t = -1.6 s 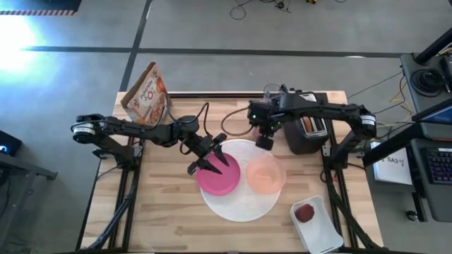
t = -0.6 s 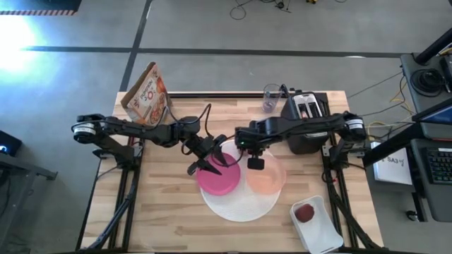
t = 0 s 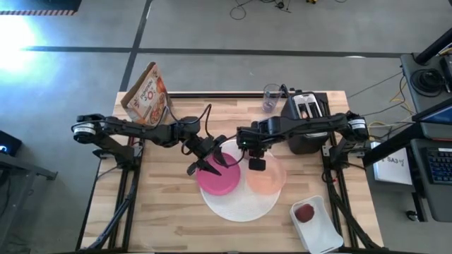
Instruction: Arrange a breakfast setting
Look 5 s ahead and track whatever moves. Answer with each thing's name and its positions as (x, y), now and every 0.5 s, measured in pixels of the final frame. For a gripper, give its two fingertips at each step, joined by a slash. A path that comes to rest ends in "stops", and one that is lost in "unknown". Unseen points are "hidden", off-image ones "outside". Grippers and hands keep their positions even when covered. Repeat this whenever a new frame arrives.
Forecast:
robot's left gripper: (228, 168)/(222, 174) (228, 168)/(222, 174) (226, 169)/(220, 175) (223, 169)/(218, 174) (223, 164)/(218, 169) (213, 155)/(208, 161) (196, 136)/(195, 142) (192, 134)/(193, 140) stops
robot's right gripper: (251, 152)/(251, 150) (251, 151)/(251, 146) (260, 147)/(260, 142) (270, 147)/(271, 144) (281, 167)/(282, 164) (276, 165)/(277, 162) (273, 175)/(273, 172) (273, 175)/(273, 173) (271, 172)/(270, 170) (284, 148)/(285, 146) (303, 128)/(309, 126)

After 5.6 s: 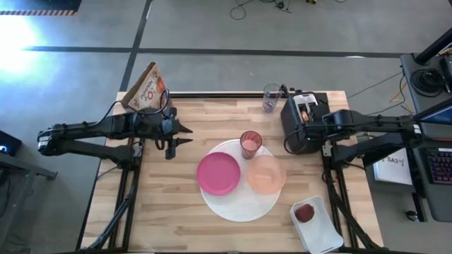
brown bagel: (307, 122) (307, 122) (307, 122) (307, 122) hidden hidden hidden hidden (295, 103) (271, 106) (255, 122)
robot's left gripper: (193, 133)/(193, 139) (193, 135)/(193, 141) (193, 136)/(193, 142) (193, 136)/(193, 142) (193, 136)/(193, 142) (193, 136)/(193, 142) (193, 136)/(193, 142) (193, 136)/(193, 142) (196, 133)/(196, 140) (210, 137)/(209, 144) (214, 134)/(213, 142)
robot's right gripper: (307, 125)/(313, 123) (304, 123)/(309, 122) (302, 125)/(307, 123) (304, 122)/(308, 121) (303, 122)/(306, 121) (304, 122)/(305, 122) (306, 121)/(307, 121) (306, 115)/(307, 114) (305, 101)/(306, 101) (271, 104)/(272, 103) (258, 122)/(259, 121)

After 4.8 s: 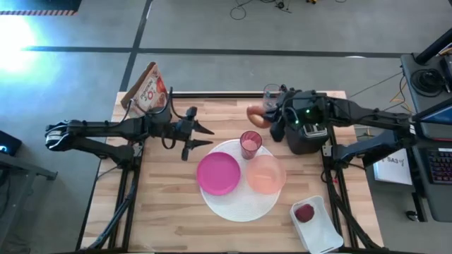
brown bagel: (258, 116) (249, 131) (240, 139) (232, 145) (232, 145) (251, 140) hidden hidden hidden hidden hidden
robot's left gripper: (214, 135)/(213, 142) (215, 133)/(213, 143) (222, 131)/(220, 144) (227, 137)/(225, 151) (227, 141)/(225, 152) (227, 137)/(226, 149) (228, 135)/(226, 148) (228, 136)/(226, 148) (227, 135)/(225, 148) (219, 126)/(219, 139) (218, 127)/(218, 140)
robot's right gripper: (262, 116)/(262, 114) (255, 129)/(255, 128) (243, 139)/(243, 137) (237, 143)/(237, 142) (238, 143)/(237, 141) (255, 136)/(256, 134) (293, 114)/(294, 114) (301, 107)/(302, 107) (300, 115)/(302, 113) (298, 112)/(302, 110) (294, 111)/(298, 109)

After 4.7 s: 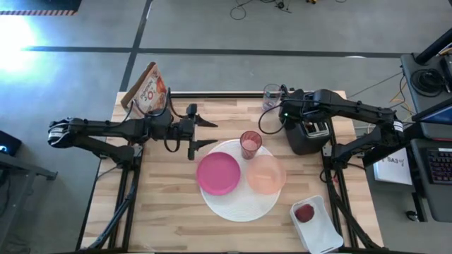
robot's right gripper: (297, 112)/(301, 110) (286, 114)/(289, 112) (292, 117)/(295, 114) (298, 115)/(302, 112) (298, 114)/(302, 112) (295, 111)/(299, 108) (295, 115)/(301, 112) (297, 116)/(302, 113) (301, 115)/(302, 114) (306, 115)/(307, 114) (305, 118)/(306, 118)

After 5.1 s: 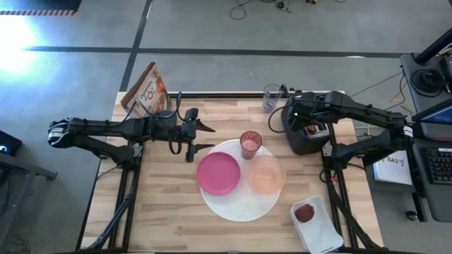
robot's left gripper: (215, 132)/(215, 144) (215, 132)/(215, 144) (215, 132)/(215, 145) (215, 133)/(214, 145) (215, 133)/(215, 145) (215, 133)/(215, 145) (215, 133)/(215, 145) (215, 133)/(215, 145) (215, 133)/(214, 145) (195, 152)/(195, 163) (193, 145)/(195, 157)
robot's right gripper: (305, 118)/(306, 117) (305, 115)/(307, 115) (307, 112)/(308, 111) (303, 116)/(305, 116) (309, 112)/(311, 112) (309, 116)/(311, 115) (307, 113)/(312, 112) (308, 116)/(314, 115) (302, 110)/(306, 108) (292, 119)/(295, 116) (293, 125)/(294, 122)

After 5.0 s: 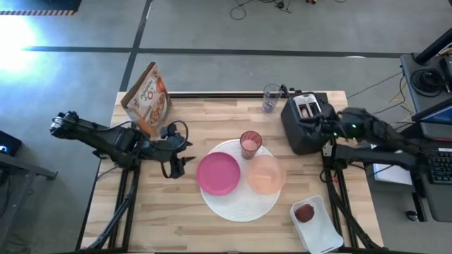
robot's left gripper: (193, 145)/(195, 157) (194, 142)/(197, 153) (194, 142)/(197, 153) (195, 142)/(197, 153) (200, 144)/(203, 155) (175, 147)/(182, 155) (152, 132)/(167, 136) (147, 109)/(164, 114) (129, 92)/(147, 96) (121, 98)/(139, 101) (121, 109)/(139, 111)
robot's right gripper: (293, 125)/(294, 122) (284, 142)/(284, 139) stops

